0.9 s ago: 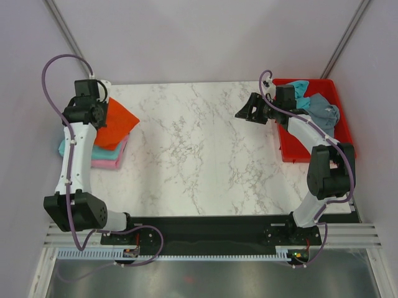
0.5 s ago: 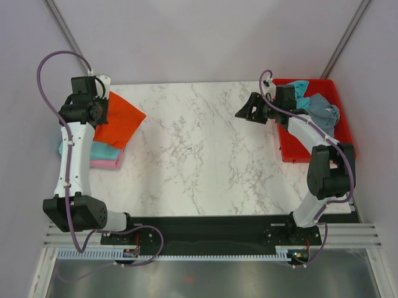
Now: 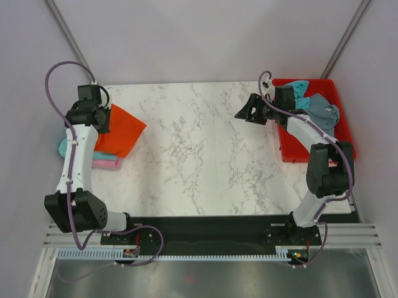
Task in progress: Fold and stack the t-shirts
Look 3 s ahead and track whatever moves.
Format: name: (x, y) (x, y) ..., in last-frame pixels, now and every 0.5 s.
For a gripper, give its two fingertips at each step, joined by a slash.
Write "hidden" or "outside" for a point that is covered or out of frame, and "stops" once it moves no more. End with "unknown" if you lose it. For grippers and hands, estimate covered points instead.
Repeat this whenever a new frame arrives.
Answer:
orange folded t-shirt: (116, 129) (110, 129) (102, 130) (99, 131) (95, 131) (93, 132) (90, 133)
robot's left gripper: (100, 130)/(100, 130) (92, 127)/(92, 127) (81, 126)/(81, 126) (78, 127)/(78, 127) (75, 129)/(75, 129) (67, 122)/(83, 125) (102, 100)/(126, 101)
robot's right gripper: (236, 116)/(245, 119) (236, 116)/(245, 119) (236, 116)/(245, 119) (237, 116)/(247, 119) (238, 115)/(248, 119) (239, 115)/(249, 119) (248, 109)/(265, 110)

